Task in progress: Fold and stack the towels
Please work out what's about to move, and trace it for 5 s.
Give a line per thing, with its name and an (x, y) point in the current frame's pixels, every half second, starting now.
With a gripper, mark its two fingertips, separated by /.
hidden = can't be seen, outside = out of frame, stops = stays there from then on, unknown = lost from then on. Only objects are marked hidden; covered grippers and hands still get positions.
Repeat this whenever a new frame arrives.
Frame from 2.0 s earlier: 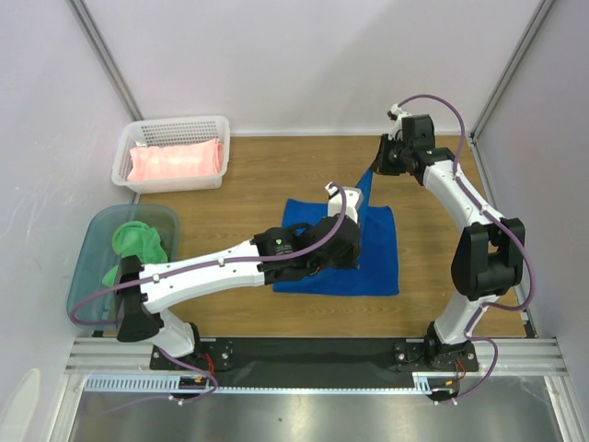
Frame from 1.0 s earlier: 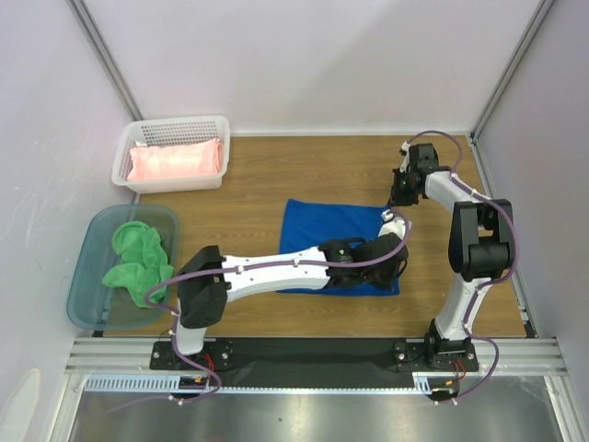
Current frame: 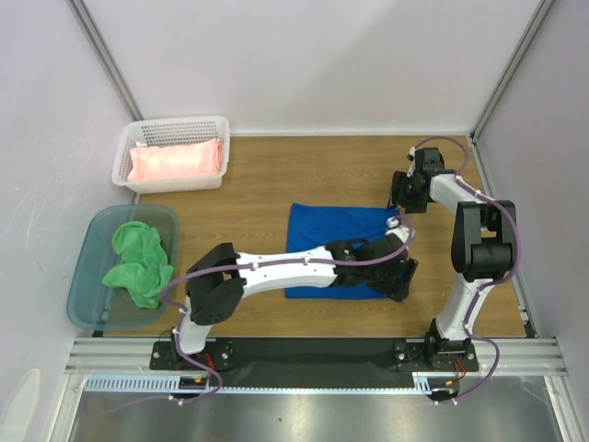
blue towel: (346, 251) (346, 251) (346, 251) (344, 251) (341, 251) (328, 254) (318, 257) stops
robot's left gripper: (383, 281)/(405, 293) (296, 255)/(324, 253) (275, 262)/(301, 257) (282, 267)/(299, 264) (280, 259)/(282, 259) (265, 260)/(266, 260) (256, 267)/(256, 267) (254, 267)/(254, 267) (253, 267)/(254, 267) (245, 268)/(256, 265) (249, 275)/(258, 271)
robot's right gripper: (389, 207)/(406, 211) (393, 234)/(412, 246) (393, 260)/(410, 274) (389, 272)/(405, 285) (386, 275)/(402, 286) (372, 275)/(389, 282) (360, 279)/(375, 284) (366, 284)/(368, 284) (370, 290)/(384, 294) (368, 280)/(380, 284) (358, 254)/(364, 255)

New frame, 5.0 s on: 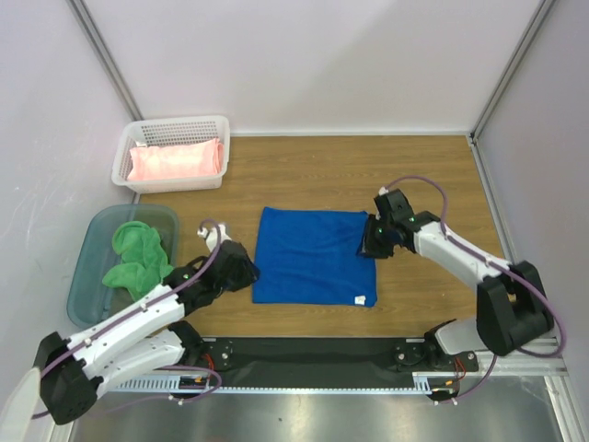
blue towel: (316, 257) (316, 257) (319, 256) (326, 264) (335, 262) (340, 258) stops
robot's left gripper: (249, 275)/(258, 271) (259, 296)/(266, 293) (257, 301)/(262, 299) (250, 276)/(255, 273) (270, 231)/(274, 230) (289, 209)/(294, 208) (276, 202)/(297, 200) (277, 280)/(292, 277) (281, 298)/(288, 297) (285, 298)/(288, 298) (279, 297)/(296, 297)
robot's right gripper: (358, 253)/(364, 255) (346, 233)/(350, 234) (355, 233)/(358, 233) (368, 258)/(371, 259) (372, 283)/(374, 285) (358, 290)/(361, 291) (354, 237)/(363, 241) (365, 210)/(371, 213) (364, 215)/(368, 217) (374, 211)/(378, 213) (370, 203)/(383, 209)

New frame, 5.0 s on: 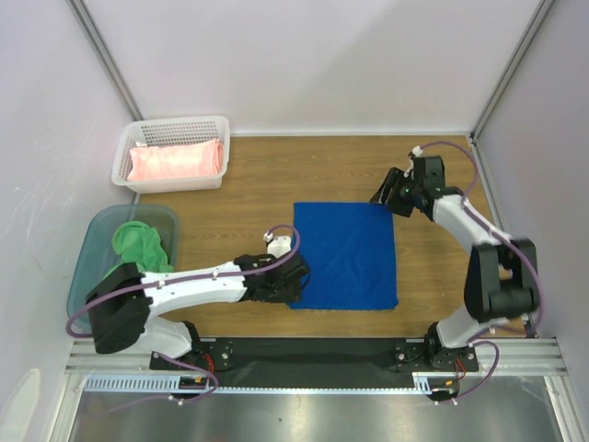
blue towel: (343, 256) (343, 256) (343, 256) (343, 256) (341, 257) (341, 257) (340, 257) (338, 253) (338, 240) (336, 233) (339, 230)
robot's left gripper: (280, 296)/(298, 295) (279, 311)/(297, 304) (287, 311)/(297, 303) (294, 302)/(296, 300) (291, 300)/(291, 300) (291, 300)/(291, 300) (288, 299)/(288, 299) (284, 297)/(284, 297) (280, 266)/(280, 266) (285, 227)/(285, 227) (296, 209)/(296, 209)
robot's right gripper: (372, 201)/(386, 208) (386, 260)/(404, 274) (390, 271)/(406, 286) (393, 282)/(409, 297) (389, 292)/(402, 303) (383, 302)/(396, 311) (386, 304)/(390, 306) (386, 303)/(386, 303) (382, 274)/(382, 274) (381, 237)/(381, 237) (393, 228)/(393, 228)

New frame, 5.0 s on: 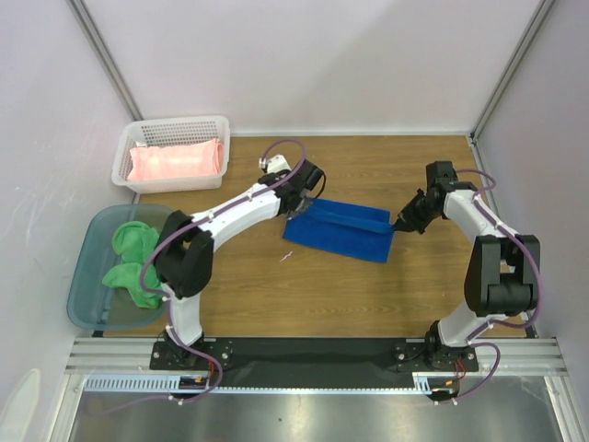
blue towel: (339, 230) (336, 229) (335, 228) (335, 228) (335, 226) (336, 222) (338, 221) (338, 221) (337, 221) (337, 220) (317, 202)
robot's left gripper: (296, 209)/(296, 209) (291, 215)/(291, 215) (282, 217)/(282, 217) (286, 220)/(286, 220) (289, 210)/(289, 210) (284, 201)/(293, 195) (283, 182)/(304, 168) (279, 201)/(305, 198) (282, 212)/(306, 211) (296, 216)/(297, 215) (285, 180)/(285, 180)
robot's right gripper: (393, 228)/(393, 228) (389, 230)/(389, 230) (388, 224)/(388, 224) (389, 225)/(389, 225) (386, 221)/(386, 221) (386, 208)/(389, 212) (381, 175)/(388, 184) (384, 193)/(402, 206) (389, 206)/(409, 218) (402, 202)/(423, 215) (412, 186)/(433, 201)

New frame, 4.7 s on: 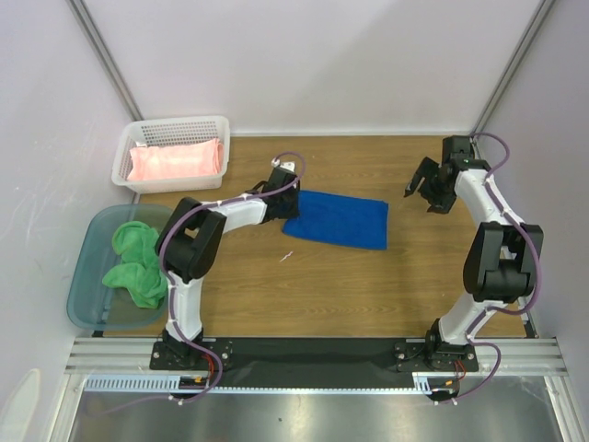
blue towel: (337, 220) (307, 194) (268, 172) (238, 158) (220, 156) (203, 154) (191, 154) (184, 157) (178, 158) stops
robot's left gripper: (296, 212)/(296, 212) (275, 169)/(275, 169) (239, 133)/(239, 133) (207, 135)/(207, 135) (178, 143)/(178, 143) (169, 153)/(169, 153) (151, 153)/(151, 153) (146, 155)/(146, 155) (138, 156)/(138, 156) (127, 152)/(142, 150) (112, 152)/(142, 142)
robot's right gripper: (407, 196)/(429, 209) (412, 184)/(433, 199) (407, 180)/(427, 196) (400, 170)/(420, 185) (393, 173)/(414, 188) (383, 176)/(405, 190) (380, 177)/(402, 191) (377, 179)/(400, 192) (375, 176)/(398, 190) stops

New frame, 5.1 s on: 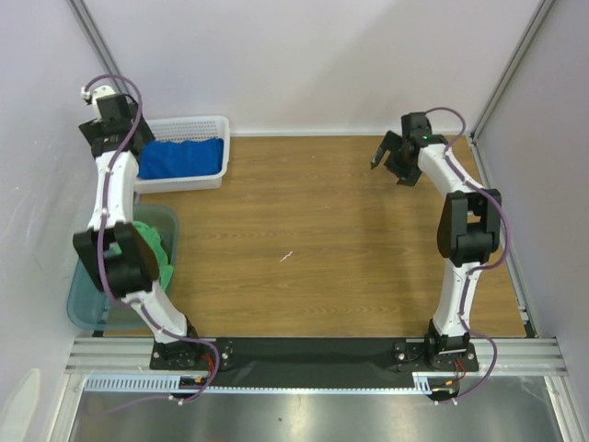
green towel: (140, 263) (140, 263) (140, 263) (143, 242) (146, 221) (250, 182) (331, 199) (329, 240) (320, 254) stops
robot's left gripper: (107, 153)/(137, 138) (126, 250)/(144, 221) (139, 295)/(149, 266) (144, 278)/(144, 278) (126, 212)/(126, 212) (236, 145)/(236, 145) (329, 157)/(329, 157) (282, 243)/(283, 243) (246, 256)/(275, 249) (251, 247)/(278, 247) (260, 232)/(282, 232)
robot's right gripper: (374, 168)/(398, 182) (392, 153)/(416, 169) (394, 160)/(418, 176) (385, 157)/(410, 173) (387, 157)/(412, 173) (416, 179)/(440, 199) (440, 194)/(463, 218) (420, 224)/(442, 247) (387, 225)/(409, 240) (385, 217)/(401, 229) (380, 217)/(395, 227)

